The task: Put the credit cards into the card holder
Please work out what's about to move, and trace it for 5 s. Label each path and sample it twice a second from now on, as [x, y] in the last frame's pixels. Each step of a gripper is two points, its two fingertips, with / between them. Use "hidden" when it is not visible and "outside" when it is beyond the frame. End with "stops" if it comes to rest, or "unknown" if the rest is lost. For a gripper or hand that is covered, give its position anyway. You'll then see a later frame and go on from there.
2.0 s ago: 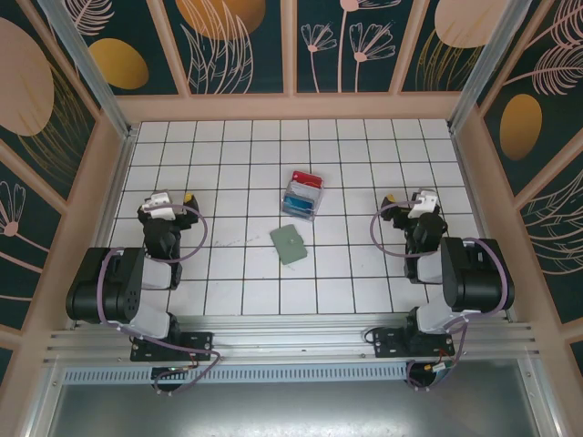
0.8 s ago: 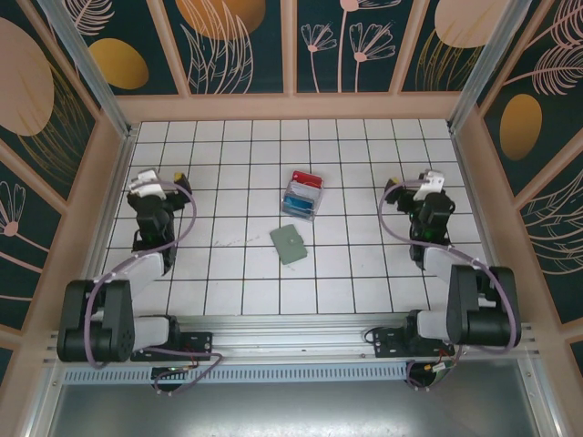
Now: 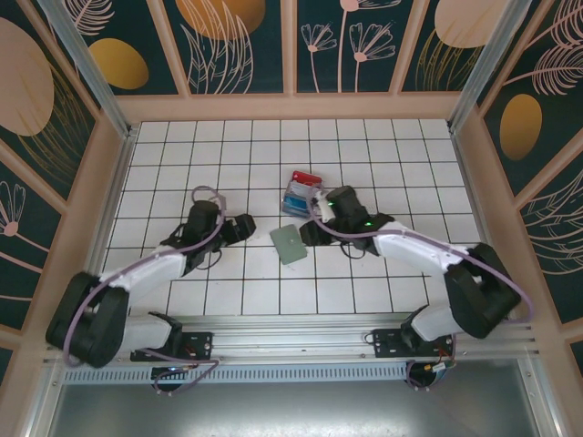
green card holder wallet: [289, 244] [289, 244] [289, 244] [288, 244] [290, 241] [294, 235] [300, 237] [298, 246] stops
robot's left gripper: [230, 230]/[251, 222] [253, 234]/[271, 230] [258, 239]/[272, 236] [260, 238]/[271, 236] [259, 238]/[271, 236] [263, 234]/[274, 232] [268, 217]/[279, 214] [282, 243]/[289, 241] [287, 241]/[293, 240] [287, 241]/[293, 239] [269, 233]/[282, 230]
robot's right gripper: [304, 233]/[319, 228] [289, 240]/[302, 233] [290, 243]/[301, 237] [286, 244]/[299, 237] [292, 241]/[295, 240] [298, 232]/[299, 232] [304, 234]/[304, 234] [304, 242]/[305, 242] [307, 239]/[307, 239] [301, 235]/[307, 236] [306, 235]/[318, 231]

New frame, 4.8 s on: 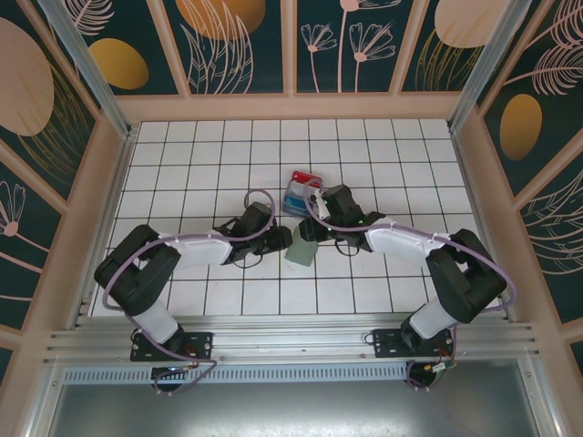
green card holder wallet: [302, 246] [302, 246] [302, 246] [303, 247] [300, 243] [304, 236] [302, 229] [290, 224] [278, 219] stops
robot's left gripper: [278, 241]/[289, 238] [262, 231]/[275, 227] [259, 238]/[272, 234] [258, 239]/[272, 235] [271, 241]/[283, 237] [288, 243]/[300, 239] [298, 229]/[305, 226] [290, 224]/[291, 223] [274, 221]/[276, 219] stops
robot's right gripper: [302, 229]/[314, 227] [300, 243]/[312, 236] [301, 246]/[312, 238] [305, 246]/[308, 244] [302, 239]/[303, 239] [307, 230]/[308, 229] [309, 216]/[309, 216] [307, 218]/[307, 218] [282, 213]/[291, 211] [279, 217]/[291, 218] [277, 219]/[289, 221]

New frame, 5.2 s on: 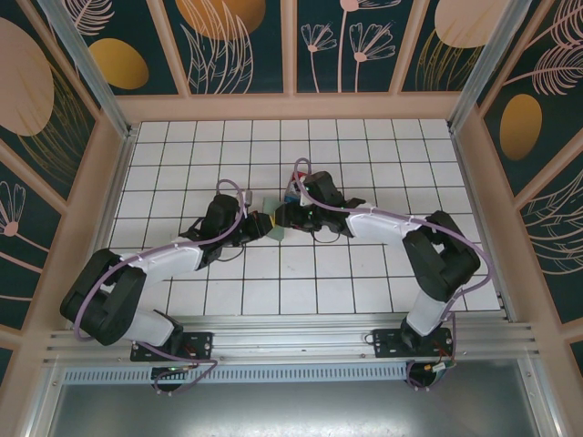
green card holder wallet: [273, 218] [271, 219] [272, 222] [276, 228] [280, 235] [282, 239] stops
robot's left gripper: [271, 223]/[273, 222] [268, 221]/[270, 220] [269, 223]/[271, 222] [269, 241]/[280, 236] [271, 240]/[278, 237] [273, 239]/[277, 237] [271, 238]/[273, 237] [271, 237]/[273, 237] [274, 237]/[275, 236] [273, 238]/[274, 238] [271, 240]/[271, 240]
robot's right gripper: [276, 220]/[287, 222] [276, 218]/[276, 218] [276, 220]/[283, 221] [294, 236]/[303, 237] [286, 239]/[297, 239] [284, 243]/[296, 243] [284, 240]/[288, 240] [288, 240]/[289, 241] [295, 238]/[296, 238] [281, 235]/[292, 235] [280, 237]/[292, 237]

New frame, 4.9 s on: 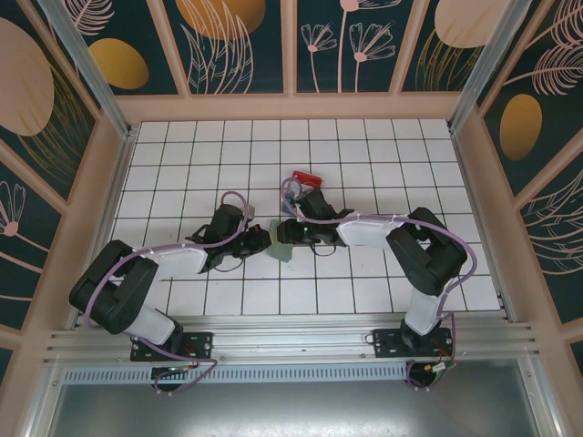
robot's left gripper: [271, 240]/[272, 240] [270, 240]/[271, 240] [266, 242]/[267, 242] [265, 242]/[266, 242] [264, 244]/[265, 243] [259, 247]/[260, 247] [260, 247]/[261, 247] [260, 247]/[261, 246] [261, 246]/[261, 245] [257, 247]/[263, 244] [249, 237]/[264, 230]
robot's right gripper: [280, 236]/[292, 236] [280, 241]/[292, 240] [278, 242]/[287, 240] [279, 241]/[283, 240] [282, 241]/[285, 240] [311, 240]/[312, 240] [280, 241]/[299, 239] [276, 244]/[293, 241] [289, 242]/[301, 240] [294, 242]/[295, 241] [286, 230]/[287, 230]

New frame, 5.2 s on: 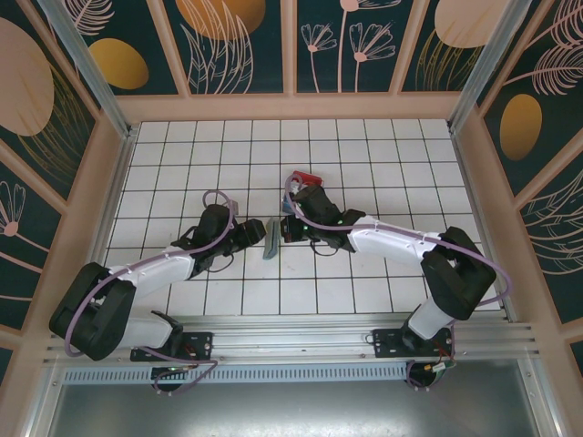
robot's left gripper: [248, 236]/[263, 229] [258, 237]/[268, 232] [262, 235]/[262, 235] [258, 244]/[259, 244] [258, 243]/[259, 243] [257, 245]/[258, 245] [257, 245]/[258, 245] [257, 249]/[258, 248] [255, 251]/[259, 249] [237, 254]/[252, 246] [228, 245]/[243, 237]
robot's right gripper: [283, 229]/[284, 229] [280, 228]/[281, 227] [301, 232]/[302, 232] [315, 235]/[327, 236] [284, 232]/[297, 231] [285, 244]/[298, 244] [280, 244]/[293, 244] [266, 242]/[278, 243] [257, 238]/[267, 240] [257, 239]/[268, 240] [260, 236]/[272, 237]

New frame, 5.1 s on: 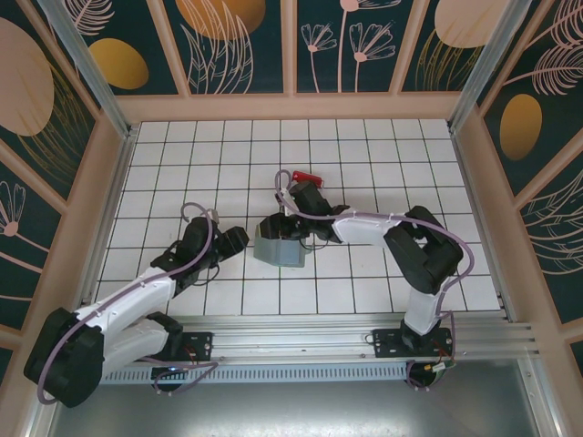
robot's left gripper: [229, 243]/[244, 235] [237, 225]/[254, 219] [264, 185]/[280, 182] [277, 191]/[291, 189] stops
robot's right gripper: [261, 232]/[272, 233] [281, 207]/[294, 207] [319, 178]/[334, 178] [310, 181]/[325, 179] [307, 182]/[322, 179] [308, 181]/[322, 179] [310, 176]/[324, 174] [306, 177]/[320, 174] [306, 179]/[320, 176] [307, 178]/[320, 175] [310, 174]/[320, 172]

